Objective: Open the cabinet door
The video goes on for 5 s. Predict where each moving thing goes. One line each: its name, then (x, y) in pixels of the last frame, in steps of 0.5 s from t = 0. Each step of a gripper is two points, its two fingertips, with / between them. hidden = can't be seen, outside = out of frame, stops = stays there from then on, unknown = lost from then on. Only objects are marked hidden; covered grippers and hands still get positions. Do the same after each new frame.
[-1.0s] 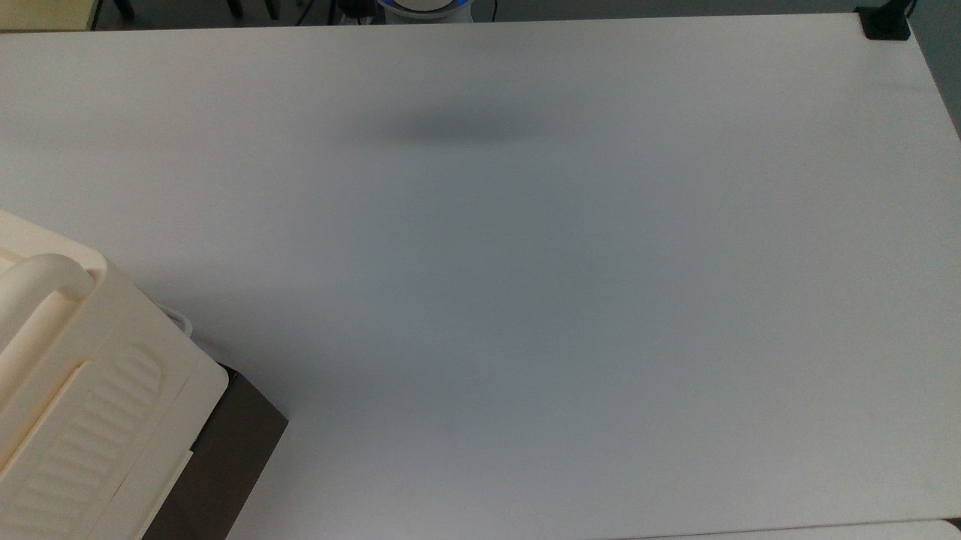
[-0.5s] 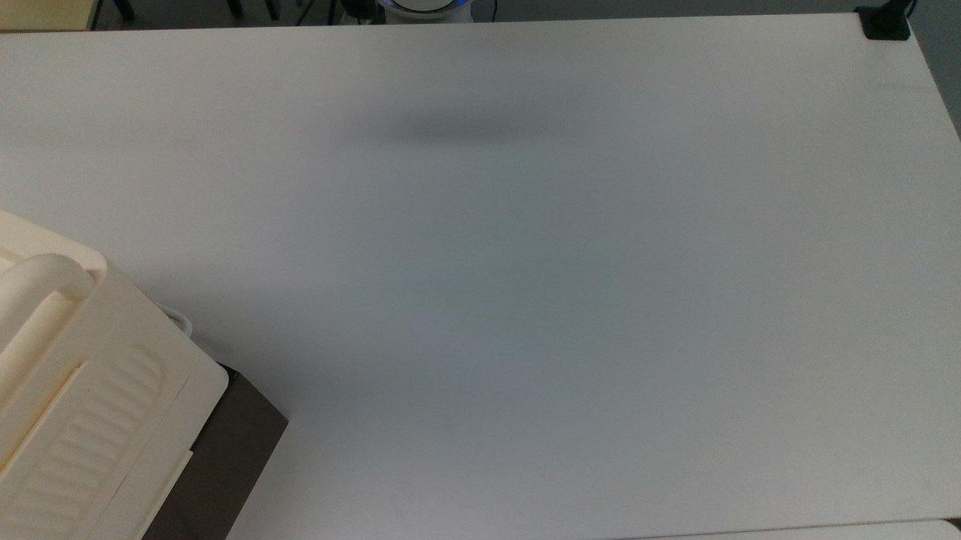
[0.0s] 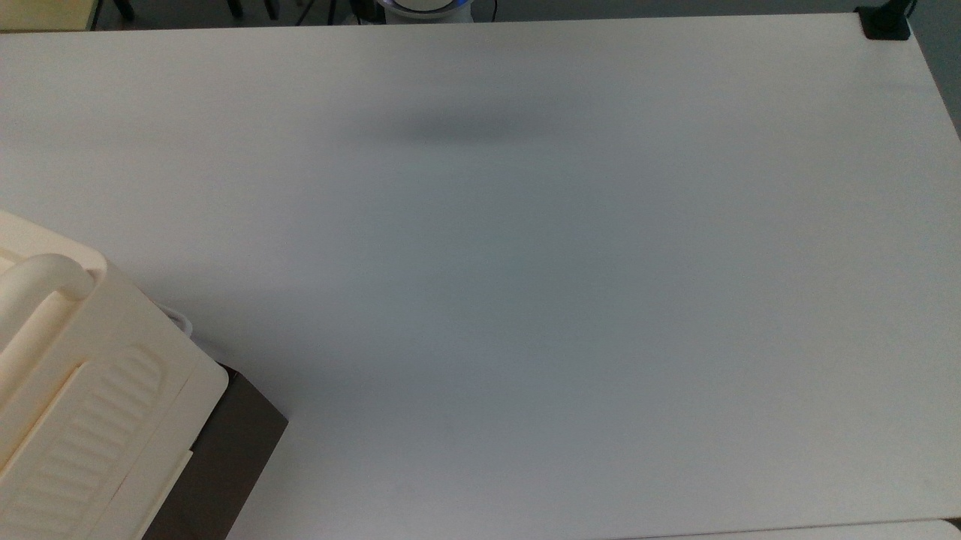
gripper: (283, 20)/(372, 16) (259, 30)/(349, 28) (177, 92)/(270, 100) (165, 167)/(211, 175) (146, 213)/(189, 224) (126, 259)/(166, 271) (123, 274)/(160, 286) (113, 291)/(138, 299) (117, 292)/(132, 298) (119, 287)/(133, 292) (134, 251)/(148, 255)

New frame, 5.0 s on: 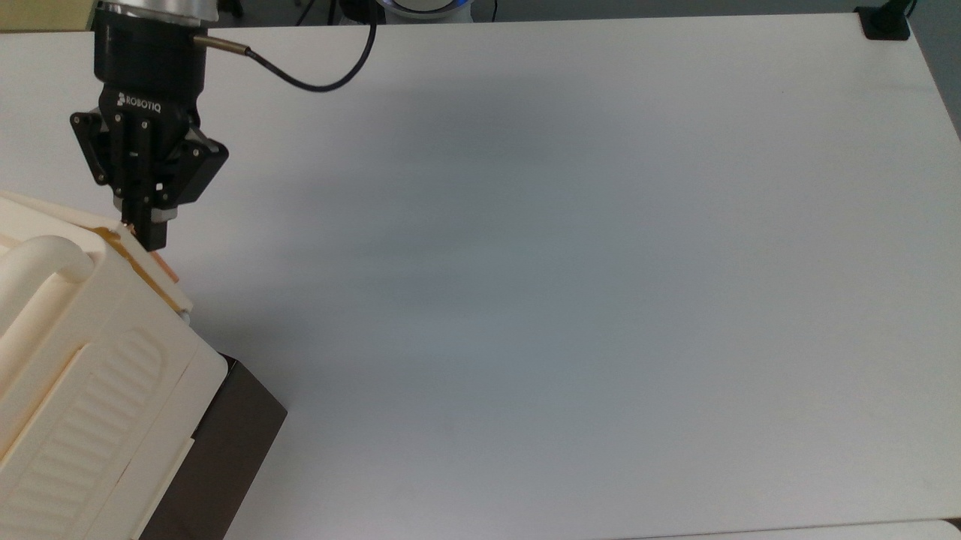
cream cabinet door: (63, 243) (68, 224) (76, 187) (78, 167) (78, 161) (78, 157) (77, 146) (51, 93) (21, 69) (4, 53) (3, 45)
gripper: (136, 246)/(149, 251) (147, 220)/(161, 225) (128, 137)/(189, 158) (120, 60)/(197, 81) (99, 37)/(139, 59) (87, 90)/(106, 114) (65, 106)/(90, 133) (36, 67)/(78, 92) outside/(32, 47) outside outside

